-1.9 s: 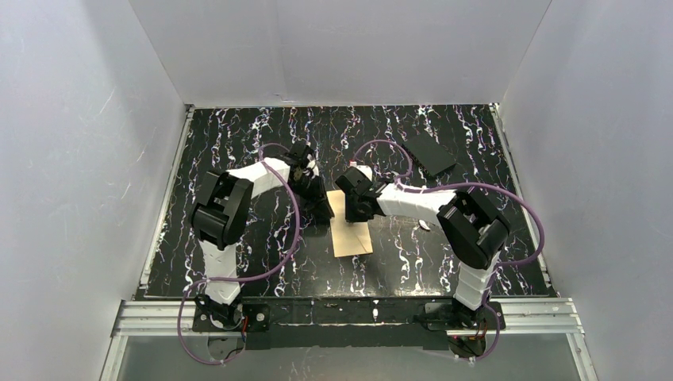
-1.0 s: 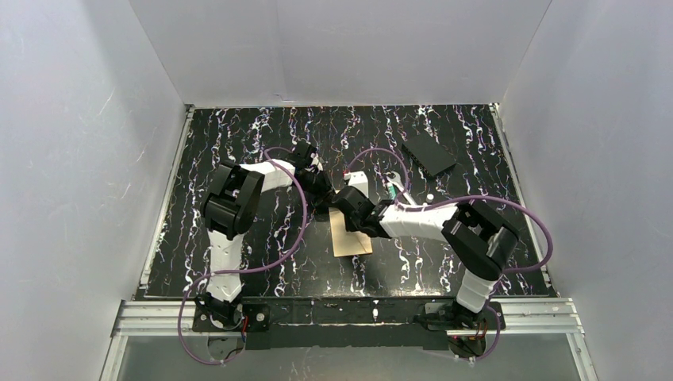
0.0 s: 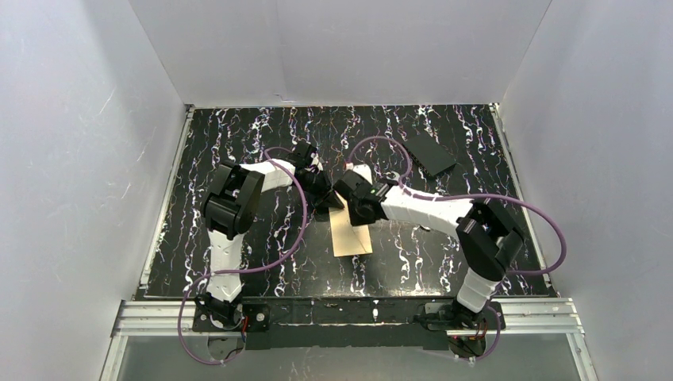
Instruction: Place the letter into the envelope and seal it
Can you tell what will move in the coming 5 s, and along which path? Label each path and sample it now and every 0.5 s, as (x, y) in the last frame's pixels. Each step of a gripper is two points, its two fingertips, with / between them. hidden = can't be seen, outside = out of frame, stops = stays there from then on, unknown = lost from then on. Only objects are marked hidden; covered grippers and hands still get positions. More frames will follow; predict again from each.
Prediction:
tan envelope: (349, 222) (349, 222) (349, 222) (335, 223) (334, 224) stops
robot's left gripper: (342, 208)/(343, 207) (342, 208)/(343, 208) (342, 208)/(343, 207) (345, 207)/(345, 207) (325, 203)/(328, 200) (324, 228)/(326, 227) (326, 245)/(327, 244) (326, 246)/(326, 246) (326, 246)/(326, 246) (326, 246)/(326, 246) (330, 218)/(335, 216)
robot's right gripper: (357, 223)/(361, 222) (351, 214)/(354, 213) (353, 210)/(353, 210) (347, 218)/(347, 218) (345, 219)/(345, 219) (342, 220)/(342, 220) (341, 220)/(341, 220) (332, 229)/(332, 229) (333, 227)/(333, 227) (343, 216)/(344, 216) (349, 191)/(360, 190)

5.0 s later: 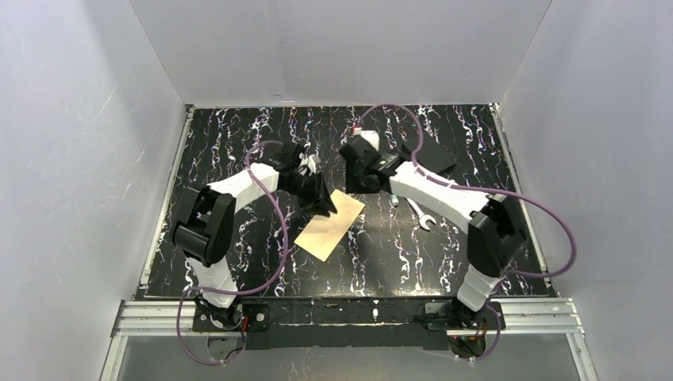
green and white glue stick: (392, 194) hidden (392, 194) (376, 182) (337, 149) (327, 150) (327, 146) (328, 138) (330, 130) (329, 124) (325, 118)
robot's left gripper: (331, 215)/(336, 212) (277, 173)/(303, 162) (270, 167)/(294, 156) (281, 160)/(303, 149) (309, 153)/(320, 141) (327, 150)/(332, 145) (326, 145)/(328, 143) (331, 144)/(333, 142) (333, 118)/(334, 117) (334, 116)/(335, 114) (334, 123)/(335, 120)
robot's right gripper: (352, 189)/(364, 189) (381, 204)/(402, 205) (386, 198)/(401, 199) (383, 197)/(387, 197) (334, 152)/(336, 153) (321, 154)/(322, 154) (322, 154)/(323, 155) (321, 152)/(324, 154) (330, 139)/(330, 144) (330, 132)/(329, 134) (327, 129)/(327, 131)

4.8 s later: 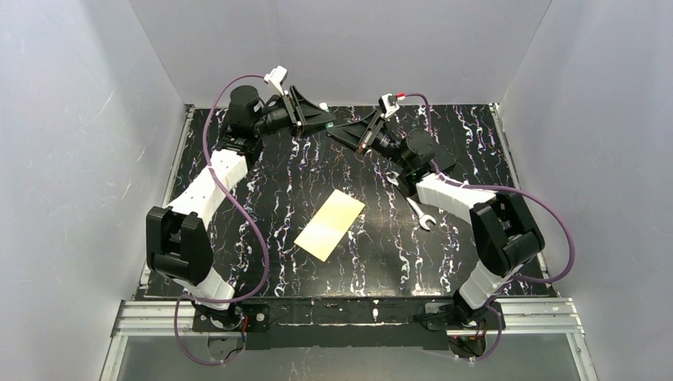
green and white glue stick: (327, 118) (321, 118) (320, 122) (322, 124) (321, 116) (321, 110) (321, 114) (320, 116) (315, 121) (308, 126) (316, 126)
robot's left gripper: (333, 123)/(335, 117) (331, 120)/(332, 118) (328, 126)/(329, 123) (328, 128)/(330, 125) (327, 118)/(329, 114) (328, 111)/(329, 108) (328, 114)/(329, 111) (328, 118)/(329, 114) (326, 121)/(327, 118) (316, 138)/(318, 134) (321, 131)/(324, 129)
robot's right gripper: (329, 128)/(328, 130) (323, 128)/(324, 129) (324, 132)/(329, 131) (327, 130)/(350, 125) (330, 117)/(334, 129) (326, 117)/(327, 126) (325, 119)/(326, 124) (324, 120)/(326, 126) (323, 128)/(323, 128) (317, 141)/(318, 140) (327, 141)/(348, 135)

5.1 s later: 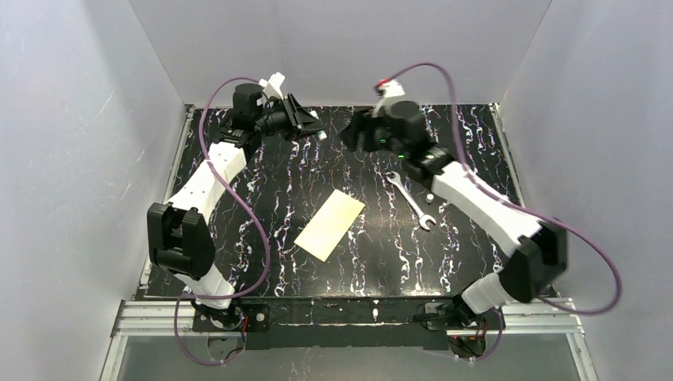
green and white glue stick: (318, 125) (322, 122) (322, 121) (317, 131) (314, 138) (314, 137) (314, 132) (312, 137) (310, 142) stops
robot's left gripper: (323, 128)/(325, 126) (329, 123)/(330, 125) (330, 122)/(331, 124) (325, 131)/(326, 134) (319, 142)/(321, 145) (318, 143)/(320, 146) (321, 139)/(324, 142) (319, 140)/(321, 143) (312, 152)/(315, 154) stops
robot's right gripper: (337, 135)/(357, 131) (339, 124)/(351, 123) (333, 123)/(341, 123) (317, 117)/(334, 117) (311, 129)/(323, 127) (309, 129)/(314, 128) (318, 119)/(322, 119) (321, 116)/(346, 123) (421, 162)/(443, 172) (427, 193)/(444, 199) (427, 197)/(439, 201)

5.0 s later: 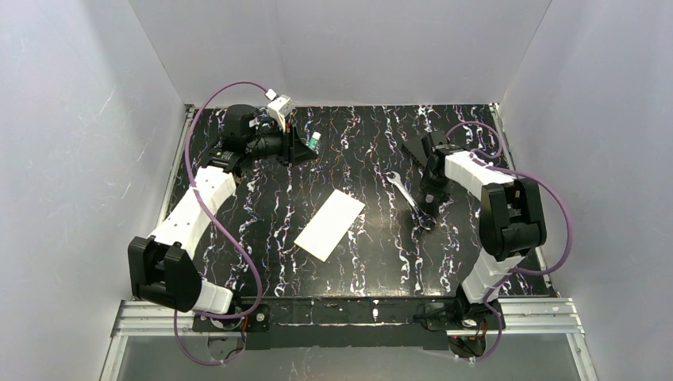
green and white glue stick: (312, 144) (313, 144) (313, 144) (319, 145) (328, 160) (330, 163) (328, 165) (328, 174) (328, 182) stops
small white glue cap: (429, 197) (428, 197) (427, 197) (398, 172) (357, 154) (344, 156) (341, 159) (340, 169) (340, 178) (337, 179) (333, 177)
robot's left gripper: (314, 153)/(317, 155) (315, 154)/(318, 156) (315, 153)/(318, 155) (322, 156)/(325, 158) (328, 169)/(330, 172) (331, 173)/(333, 176) (329, 174)/(331, 177) (327, 185)/(328, 189) stops
robot's right gripper: (427, 197)/(439, 201) (426, 194)/(436, 197) (428, 196)/(433, 197) (393, 170)/(397, 172) (354, 148)/(356, 151) (342, 150)/(343, 153) (339, 153)/(340, 156) (336, 167)/(338, 169) (335, 178)/(338, 180) (333, 176)/(335, 177) (328, 175)/(331, 177)

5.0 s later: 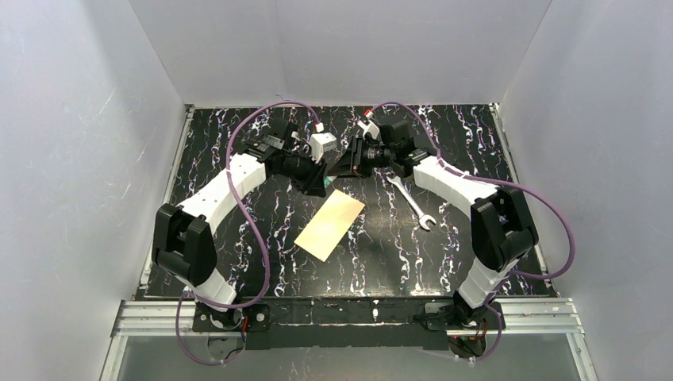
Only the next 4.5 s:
green and white glue stick: (326, 182) (324, 174) (322, 175) (318, 174) (323, 186) (366, 210) (380, 209) (390, 211) stops
small white glue cap: (332, 177) hidden hidden (321, 165) (326, 178) (371, 200) hidden (394, 201) stops
robot's left gripper: (324, 190)/(327, 193) (327, 182)/(330, 183) (325, 184)/(327, 186) (322, 183)/(325, 186) (321, 196)/(324, 197) (367, 219)/(371, 219) (379, 214)/(385, 214) (376, 214)/(389, 215) (355, 181)/(384, 187) (237, 184)/(273, 189)
robot's right gripper: (327, 176)/(330, 177) (325, 169)/(328, 169) (320, 167)/(325, 168) (337, 143)/(353, 154) (364, 163)/(381, 172) (407, 185)/(424, 194) (415, 195)/(432, 204) (416, 197)/(433, 207) (416, 189)/(438, 200) (479, 129)/(515, 140)

